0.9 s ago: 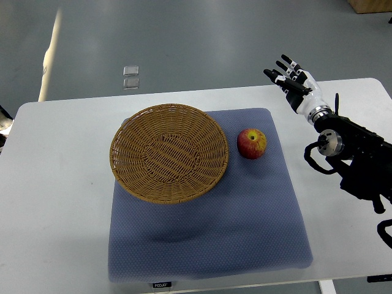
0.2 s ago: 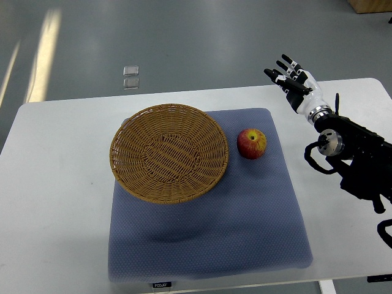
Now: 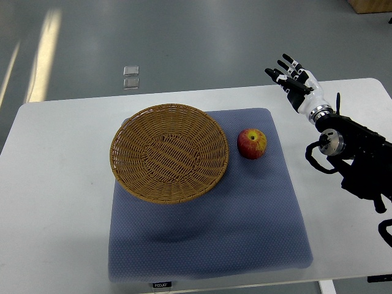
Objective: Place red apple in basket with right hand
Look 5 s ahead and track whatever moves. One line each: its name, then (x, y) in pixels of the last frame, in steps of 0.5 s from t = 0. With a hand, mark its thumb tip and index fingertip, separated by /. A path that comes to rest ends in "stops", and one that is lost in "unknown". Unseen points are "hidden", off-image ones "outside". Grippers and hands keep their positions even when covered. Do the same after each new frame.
red apple: (252, 144) (252, 144) (252, 144) (252, 144) (252, 144) (252, 144) (252, 144) (252, 144) (252, 145) (252, 143) (233, 109)
white and black robot hand: (266, 70)/(284, 55) (266, 70)/(284, 55) (277, 59)/(295, 40) (268, 88)/(258, 54) (263, 120)/(229, 80) (270, 149)/(230, 126) (269, 150)/(230, 129) (269, 152)/(231, 133) (267, 155)/(233, 138) (264, 153)/(235, 138) (245, 120)/(215, 105)

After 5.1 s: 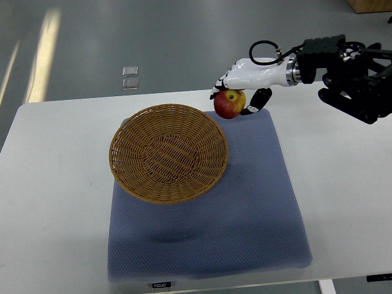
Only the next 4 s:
red apple: (230, 103) (166, 136) (165, 149) stops
white and black robot hand: (242, 113)/(211, 98) (181, 144)/(146, 132) (180, 156)/(146, 142) (183, 144)/(145, 125) (186, 132)/(145, 109) (206, 95)/(191, 67) (226, 57)/(236, 26) (246, 58)/(261, 40) (256, 65)/(272, 52)

